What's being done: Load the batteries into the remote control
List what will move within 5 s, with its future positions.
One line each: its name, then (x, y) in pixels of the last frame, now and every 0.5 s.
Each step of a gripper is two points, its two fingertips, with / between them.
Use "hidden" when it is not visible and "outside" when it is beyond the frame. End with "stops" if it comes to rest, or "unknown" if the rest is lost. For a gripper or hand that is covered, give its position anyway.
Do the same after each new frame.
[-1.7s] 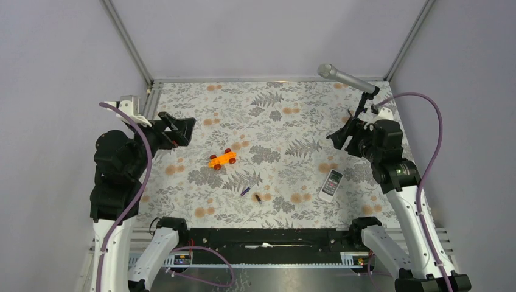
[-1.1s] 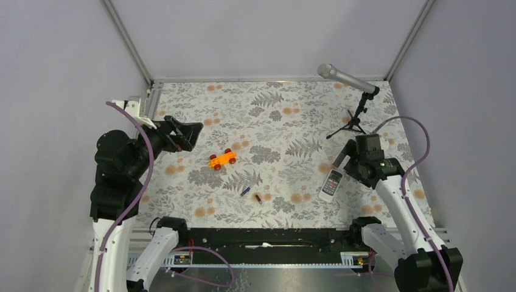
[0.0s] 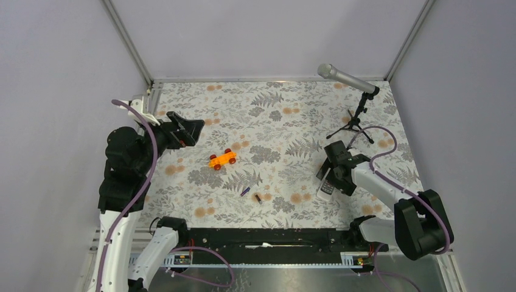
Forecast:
white remote control: (329, 184) (328, 184) (306, 173) (274, 157) (265, 153) (262, 151) (259, 152) (258, 153) (252, 140) (244, 134) (242, 132)
robot's left gripper: (181, 121)/(203, 119) (181, 124)/(203, 121) (203, 135)/(221, 132) (250, 150)/(261, 143) (261, 146)/(267, 139) (260, 145)/(266, 138) (249, 149)/(257, 140) (249, 152)/(257, 142) (232, 131)/(244, 124) (240, 130)/(244, 125) (242, 121)/(243, 120)
robot's right gripper: (323, 179)/(342, 191) (324, 185)/(337, 191) (304, 172)/(316, 177) (267, 155)/(270, 158) (263, 152)/(264, 156) (259, 150)/(265, 154) (257, 157)/(268, 153) (255, 158)/(259, 157) (254, 146)/(256, 146) (244, 140)/(245, 141) (243, 135)/(243, 140)

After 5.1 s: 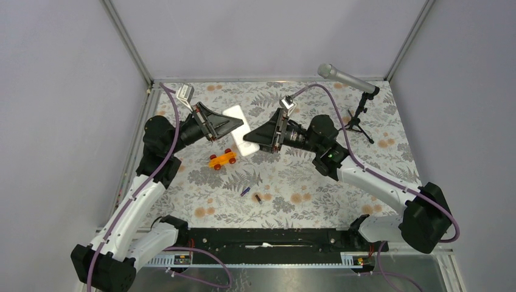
white remote control: (241, 131) (239, 129) (239, 129) (236, 123) (236, 123) (236, 124) (236, 125) (231, 129) (231, 133) (235, 135) (240, 131)
white battery cover: (248, 148) (247, 145) (248, 146) (246, 140) (246, 140) (246, 141) (249, 142) (273, 155) (284, 181) (286, 186) (286, 186)
robot's left gripper: (242, 121)/(242, 120) (239, 118)/(240, 117) (240, 119)/(241, 117) (238, 113)/(238, 112) (236, 114)/(237, 112) (236, 116)/(238, 115) (236, 117)/(238, 116) (228, 122)/(231, 121) (232, 126)/(234, 126) (234, 129)/(236, 128) (242, 121)/(243, 121)
robot's right gripper: (243, 136)/(245, 142) (245, 139)/(245, 141) (245, 143)/(245, 144) (241, 138)/(245, 145) (241, 136)/(243, 142) (245, 140)/(246, 143) (249, 139)/(249, 139) (278, 149)/(278, 149) (281, 181)/(281, 181) (282, 169)/(297, 174) (254, 141)/(257, 138)

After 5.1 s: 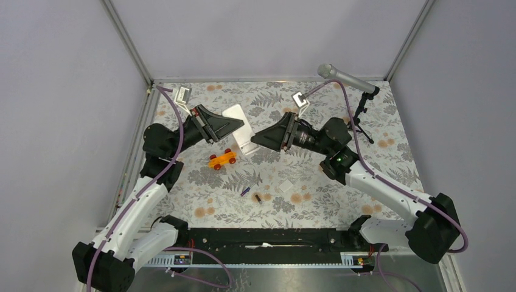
white remote control: (241, 129) (240, 131) (242, 143) (238, 143) (199, 133) (184, 136) (180, 141) (179, 144) (179, 145) (185, 148) (194, 150)
robot's left gripper: (243, 120)/(243, 120) (243, 120)/(245, 122) (244, 138)/(246, 142) (242, 138)/(243, 139) (198, 130)/(201, 129) (186, 133)/(189, 132) (180, 138)/(184, 136) (178, 141)/(182, 140) (179, 142)/(183, 141) (180, 141)/(183, 140) (207, 146)/(210, 145)
robot's right gripper: (251, 138)/(252, 135) (247, 141)/(247, 141) (250, 153)/(250, 152) (248, 154)/(253, 147) (258, 176)/(265, 175) (248, 185)/(257, 183) (239, 189)/(247, 191) (243, 192)/(250, 195) (246, 190)/(248, 191) (248, 186)/(249, 187) (257, 155)/(259, 155)

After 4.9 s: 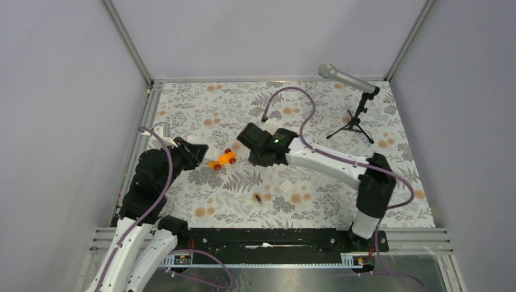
white remote control: (192, 152) (209, 138) (227, 125) (226, 124) (225, 122) stops
blue and purple battery: hidden hidden (247, 129) (244, 127) (242, 125) (240, 125) (240, 125) (241, 124) (241, 123) stops
robot's left gripper: (204, 146)/(206, 145) (228, 130)/(229, 129) (232, 122)/(233, 121) (230, 121)/(229, 121) (227, 119)/(227, 118) stops
robot's right gripper: (255, 159)/(257, 160) (253, 134)/(254, 135) (247, 125)/(249, 125) (244, 120)/(246, 120) (242, 120)/(244, 121) (239, 120)/(242, 121) (233, 114)/(239, 114) (234, 114)/(240, 114) (239, 116)/(240, 116) stops

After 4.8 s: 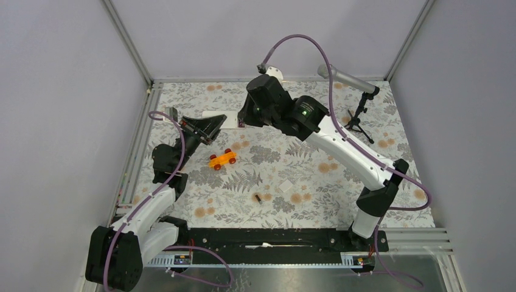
white remote control: (223, 120) (224, 120) (224, 120) (211, 125) (194, 136) (182, 145) hidden hidden hidden hidden (207, 133)
blue and purple battery: (240, 121) (240, 117) (235, 158) (241, 197) hidden hidden hidden hidden hidden hidden hidden
robot's left gripper: (226, 116)/(225, 115) (226, 116)/(225, 115) (226, 116)/(225, 114) (218, 121)/(218, 119) (193, 131)/(195, 129) (181, 142)/(183, 140) (172, 145)/(174, 143) (170, 145)/(172, 143) (170, 145)/(173, 143) (186, 137)/(188, 135) (209, 132)/(209, 130)
robot's right gripper: (241, 114)/(242, 115) (243, 113)/(244, 114) (243, 106)/(243, 106) (242, 130)/(255, 129) (244, 197)/(254, 188) (249, 230)/(252, 214) (242, 222)/(243, 206) (245, 219)/(245, 212) (245, 212)/(245, 211) (243, 185)/(243, 185) (251, 120)/(253, 120)

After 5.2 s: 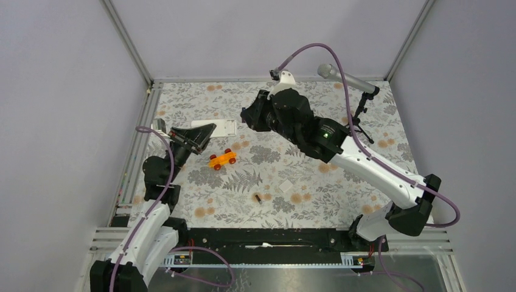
blue and purple battery: (243, 117) (233, 121) (230, 123) (231, 123) hidden (232, 123) stops
robot's right gripper: (242, 113)/(244, 113) (232, 117)/(234, 117) (232, 118)/(234, 118) (229, 119)/(233, 118) (229, 116)/(235, 116) (226, 110)/(238, 110) (228, 118)/(251, 125) (226, 108)/(241, 125) (227, 104)/(235, 120) (225, 109)/(232, 121) (225, 109)/(230, 118)

